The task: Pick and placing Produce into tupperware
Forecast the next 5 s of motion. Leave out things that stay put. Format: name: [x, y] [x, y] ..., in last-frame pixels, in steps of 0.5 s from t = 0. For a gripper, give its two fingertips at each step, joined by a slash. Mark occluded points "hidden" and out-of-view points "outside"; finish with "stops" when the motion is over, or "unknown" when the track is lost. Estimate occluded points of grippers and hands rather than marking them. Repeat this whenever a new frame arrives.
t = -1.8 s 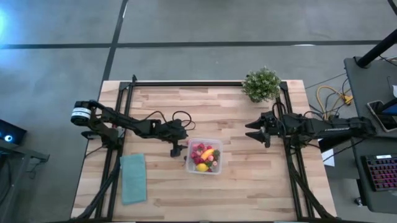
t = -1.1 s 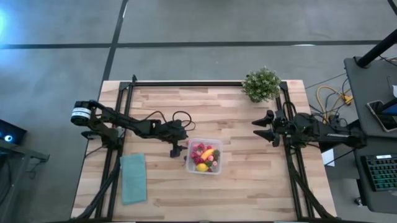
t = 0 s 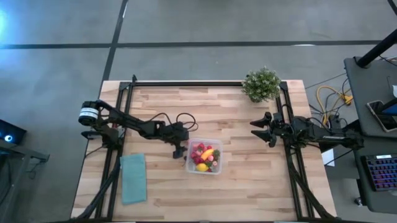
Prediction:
red strawberry: hidden hidden [186, 142] [186, 140] [190, 144] [199, 152] stops
robot's left gripper: [190, 139]/[190, 149] [191, 139]/[191, 147] [191, 141]/[191, 145] [188, 138]/[188, 142] [192, 145]/[191, 149] [205, 152]/[204, 159] [189, 143]/[187, 155] [183, 152]/[182, 163] [186, 154]/[185, 164] stops

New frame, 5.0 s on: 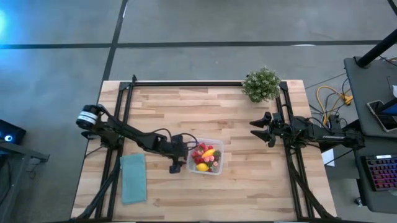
dark red cherry: [185, 158] [185, 158] [187, 157] [193, 151] [201, 150] [207, 150] [211, 148] stops
robot's left gripper: [188, 154]/[187, 164] [189, 156]/[188, 162] [186, 157]/[186, 160] [188, 151]/[188, 154] [204, 152]/[204, 157] [190, 145]/[190, 156] [177, 147]/[175, 157] [178, 150]/[176, 160] [179, 151]/[178, 160] [180, 150]/[179, 155] [180, 151]/[179, 154]

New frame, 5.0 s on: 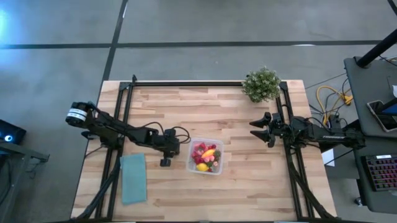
blackberry: [177, 154] [186, 148] [200, 154] stops
robot's left gripper: [180, 151]/[179, 154] [188, 146]/[187, 150] [202, 144]/[202, 151] [184, 142]/[184, 149] [163, 141]/[162, 147] [158, 131]/[158, 137] [149, 124]/[149, 129] [153, 126]/[155, 131] [155, 127]/[157, 132] stops

